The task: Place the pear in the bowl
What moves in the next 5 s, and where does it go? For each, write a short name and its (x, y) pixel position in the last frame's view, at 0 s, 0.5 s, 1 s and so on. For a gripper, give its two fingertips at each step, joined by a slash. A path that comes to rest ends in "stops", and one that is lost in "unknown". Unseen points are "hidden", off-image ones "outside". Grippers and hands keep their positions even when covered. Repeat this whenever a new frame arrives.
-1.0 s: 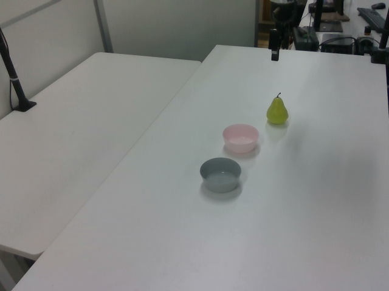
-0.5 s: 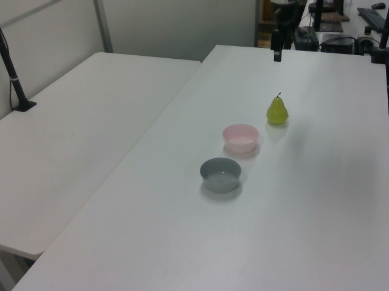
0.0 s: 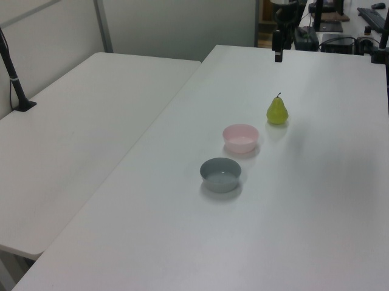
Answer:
green pear: (277, 112) (277, 112) (277, 112) (278, 112) (279, 112) (277, 81) (271, 75) (256, 94) (246, 113) (244, 127) (243, 132)
gripper: (287, 50)/(279, 62) (291, 76)/(287, 88) (287, 93)/(284, 106) (282, 108)/(279, 122) (280, 110)/(278, 121) (279, 81)/(276, 92) (273, 74)/(270, 85) (254, 95)/(249, 106) (250, 113)/(245, 125) (245, 126)/(240, 140) (242, 123)/(235, 139)

